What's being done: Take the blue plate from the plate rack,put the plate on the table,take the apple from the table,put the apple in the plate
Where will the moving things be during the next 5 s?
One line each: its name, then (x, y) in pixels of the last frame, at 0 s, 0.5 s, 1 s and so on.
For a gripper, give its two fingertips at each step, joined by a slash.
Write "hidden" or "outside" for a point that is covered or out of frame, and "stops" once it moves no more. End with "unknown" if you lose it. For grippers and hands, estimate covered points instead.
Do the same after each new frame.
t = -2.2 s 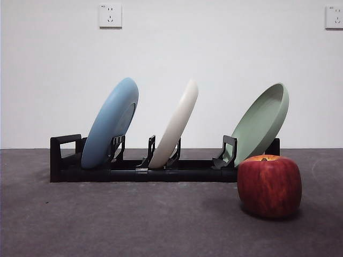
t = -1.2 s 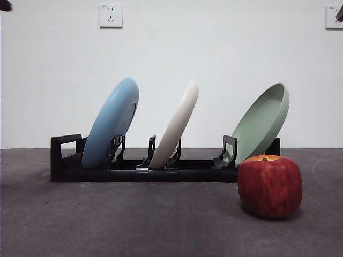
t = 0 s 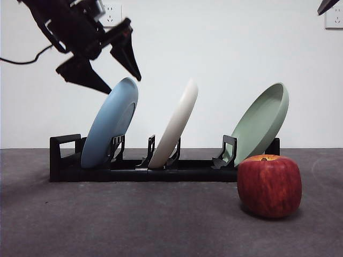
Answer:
blue plate: (110, 123) (112, 122) (115, 35) (93, 23) (65, 35) (111, 172) (115, 201) stops
red apple: (270, 186) (270, 186) (270, 186) (270, 186) (270, 186) (270, 186) (270, 186) (270, 186) (269, 184) (264, 175) (145, 83)
left gripper: (140, 80)/(111, 94) (136, 89)/(129, 88) outside outside outside (151, 180)/(150, 172) (159, 211)/(157, 202) outside outside outside outside
right gripper: (319, 14)/(342, 51) (319, 14)/(342, 51) (318, 15)/(342, 51) (316, 15)/(342, 51) (314, 15)/(342, 51) (317, 19)/(342, 55) (302, 21)/(337, 57) (260, 74)/(310, 95) (235, 164)/(287, 156) (234, 197)/(290, 178) (107, 94)/(163, 104)

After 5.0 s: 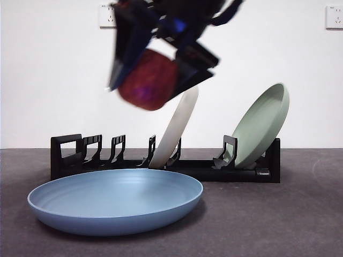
red apple: (148, 79) (134, 152) (129, 173) (124, 178) stops
right gripper: (110, 90)/(166, 101) (101, 170)/(156, 163) (98, 193)/(155, 184) (98, 153)/(157, 155) (105, 85)/(165, 100) outside outside (287, 39)/(292, 43) stops

